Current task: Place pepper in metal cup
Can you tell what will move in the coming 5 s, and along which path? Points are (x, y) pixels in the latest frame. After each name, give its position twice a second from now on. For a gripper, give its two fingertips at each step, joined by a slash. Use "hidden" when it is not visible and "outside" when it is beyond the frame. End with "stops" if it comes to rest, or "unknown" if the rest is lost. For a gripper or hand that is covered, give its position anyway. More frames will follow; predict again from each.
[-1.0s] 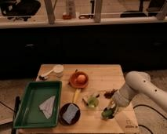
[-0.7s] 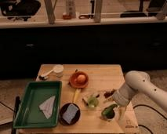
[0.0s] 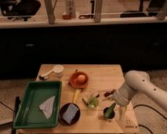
robot gripper: (102, 100)/(121, 120) (102, 100)/(121, 120) (102, 98)/(120, 118) (101, 96)/(120, 117) stops

